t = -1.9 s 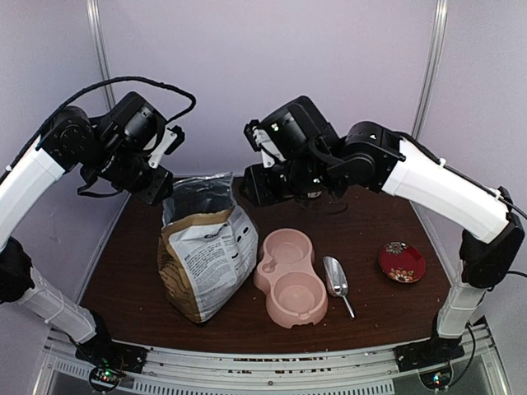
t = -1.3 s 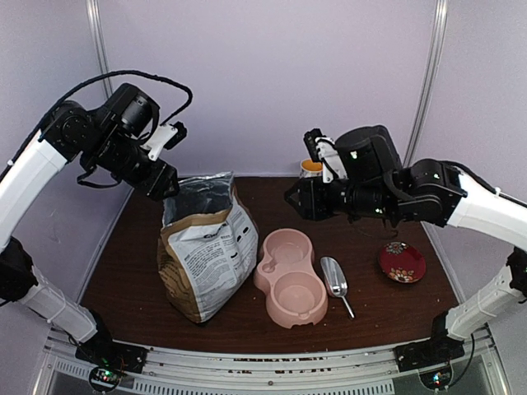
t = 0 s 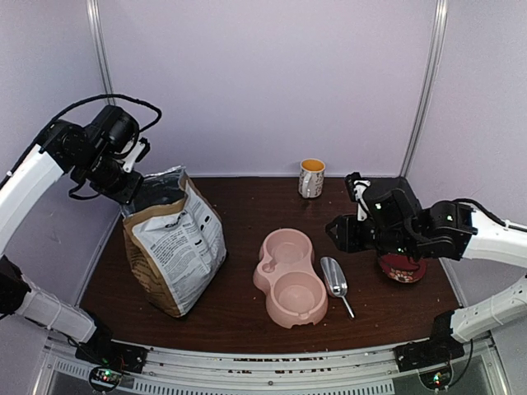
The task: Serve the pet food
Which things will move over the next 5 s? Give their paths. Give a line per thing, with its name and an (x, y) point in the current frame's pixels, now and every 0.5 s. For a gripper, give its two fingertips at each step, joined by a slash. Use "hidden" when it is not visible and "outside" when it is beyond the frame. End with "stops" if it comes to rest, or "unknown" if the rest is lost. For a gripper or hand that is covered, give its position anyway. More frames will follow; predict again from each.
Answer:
metal scoop: (336, 281) (336, 281) (336, 281) (336, 281) (336, 281) (337, 281) (340, 270) (335, 232) (306, 210) (289, 208) (277, 212)
robot's left gripper: (132, 195)/(132, 195) (116, 184)/(134, 190) (104, 178)/(138, 188) (94, 181)/(129, 188) (91, 182)/(126, 188) (91, 182)/(125, 187) (90, 182)/(125, 188) (98, 179)/(130, 185) (138, 155)/(161, 163) (202, 163)/(215, 174) (238, 190)/(245, 198)
robot's right gripper: (328, 229)/(342, 227) (336, 244)/(353, 240) (340, 260)/(364, 255) (339, 296)/(360, 290) (339, 310)/(354, 306) (340, 309)/(343, 309) (347, 299)/(349, 299) (347, 264)/(349, 264) (321, 240)/(324, 238) (314, 232)/(316, 231) (304, 242)/(306, 240)

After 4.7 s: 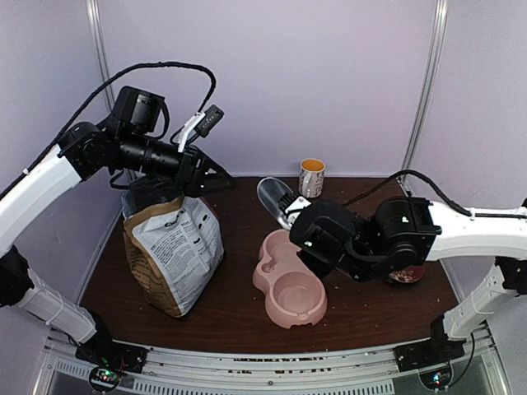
metal scoop: (281, 207) (274, 216) (268, 223) (263, 226) (262, 229) (261, 229) (259, 227) (256, 217) (251, 180) (247, 174) (247, 181)
robot's left gripper: (224, 175)/(235, 186) (242, 203)/(247, 208) (246, 212)/(248, 215) (247, 214)/(248, 215) (248, 221)/(248, 221) (244, 217)/(244, 217) (242, 214)/(243, 215) (236, 207)/(237, 208) (228, 159)/(228, 159) (224, 165)/(225, 165) (224, 170)/(224, 171)
robot's right gripper: (308, 237)/(310, 235) (301, 245)/(303, 242) (296, 247)/(298, 245) (291, 250)/(293, 248) (283, 261)/(298, 244) (269, 261)/(308, 228) (286, 238)/(328, 214) (311, 224)/(347, 212) (315, 208)/(346, 205) (326, 204)/(351, 208) (292, 213)/(311, 209)

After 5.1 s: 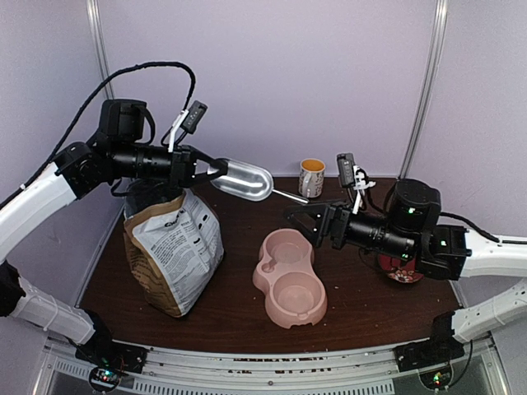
metal scoop: (248, 181) (251, 183) (251, 183) (251, 183) (251, 183) (254, 182) (264, 178) (266, 187) (281, 201) (305, 210) (313, 212)
robot's left gripper: (225, 171)/(226, 171) (229, 172)/(229, 172) (229, 172)/(229, 172) (229, 172)/(229, 173) (229, 172)/(229, 173) (226, 171)/(226, 171) (190, 154)/(195, 158) (124, 145)/(144, 155) (122, 169)/(143, 177) (139, 189)/(150, 192) (146, 194)/(152, 195)
robot's right gripper: (285, 212)/(304, 207) (275, 201)/(285, 198) (274, 193)/(279, 191) (273, 196)/(277, 194) (274, 195)/(276, 194) (275, 192)/(276, 191) (289, 183)/(291, 183) (285, 198)/(286, 197) (297, 210)/(298, 210) (326, 219)/(327, 218) (336, 222)/(337, 222)

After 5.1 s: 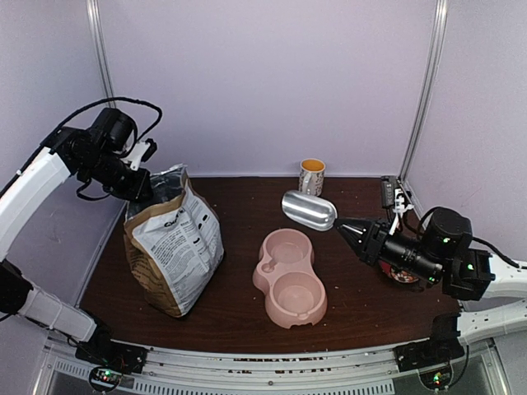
brown and white dog food bag: (172, 242) (172, 242) (156, 228) (148, 220) (169, 241) (182, 256) (189, 262) (185, 257) (181, 252) stops
metal scoop: (315, 212) (310, 217) (313, 218) (318, 220) (319, 229) (314, 240) (304, 252) (281, 255) (257, 258) (237, 259) (214, 259)
robot's left gripper: (147, 196)/(153, 198) (145, 194)/(145, 194) (127, 160)/(127, 160) (153, 184)/(153, 184) (208, 235)/(208, 235) (223, 263)/(224, 263) (230, 274)/(230, 274) (211, 230)/(211, 230) (209, 235)/(213, 239) (214, 239)/(217, 241) (215, 242)/(217, 244)
robot's right gripper: (336, 222)/(337, 222) (331, 226)/(332, 226) (330, 227)/(331, 226) (338, 229)/(339, 228) (342, 235)/(344, 235) (333, 247)/(335, 246) (324, 257)/(326, 257) (312, 259)/(314, 259) (269, 261)/(271, 261) (252, 261)/(254, 260) (230, 260)/(232, 260)

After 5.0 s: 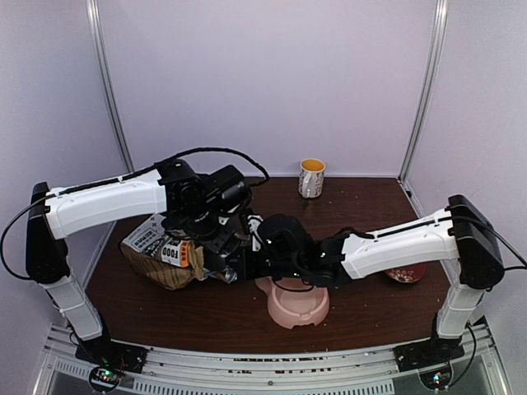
brown and white dog food bag: (178, 250) (178, 258) (181, 266) (188, 267) (192, 265) (194, 262) (194, 260) (189, 259) (187, 258) stops
metal scoop: (212, 259) (204, 276) (214, 285) (229, 287) (235, 282) (237, 275) (238, 268) (238, 262) (234, 259) (226, 259) (209, 260)
robot's left gripper: (215, 243)/(217, 245) (208, 253)/(220, 261) (211, 267)/(226, 278) (209, 277)/(229, 295) (205, 274)/(223, 298) (209, 280)/(212, 283) (212, 269)/(212, 270) (215, 261)/(215, 261) (215, 256)/(215, 257) (213, 254)/(213, 254) (212, 251)/(212, 251)
robot's right gripper: (227, 262)/(229, 262) (221, 284)/(223, 283) (227, 297)/(229, 296) (247, 291)/(249, 290) (250, 275)/(252, 275) (251, 275)/(254, 275) (257, 267)/(259, 267) (254, 259)/(256, 259) (248, 258)/(251, 258) (244, 259)/(247, 259) (237, 257)/(239, 257)

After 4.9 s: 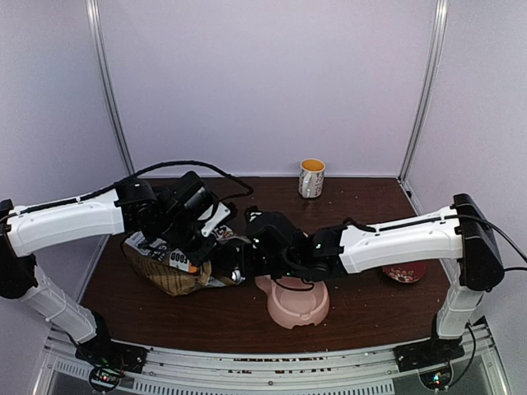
metal scoop: (211, 260) (196, 260) (182, 260) (176, 262) (181, 263) (189, 263) (195, 263) (203, 263) (209, 261) (212, 261) (212, 259)
robot's left gripper: (212, 251)/(212, 252) (212, 250)/(213, 251) (209, 248)/(209, 248) (202, 248)/(202, 248) (203, 249)/(203, 249) (203, 249)/(203, 249) (203, 247)/(203, 247) (203, 245)/(203, 245) stops
robot's right gripper: (239, 257)/(241, 257) (225, 258)/(227, 258) (211, 261)/(213, 261) (196, 266)/(198, 265) (194, 269)/(196, 269) (202, 270)/(204, 270) (208, 268)/(210, 269) (215, 265)/(216, 266) (218, 264)/(220, 265) (222, 263)/(223, 264) (226, 263)/(228, 264)

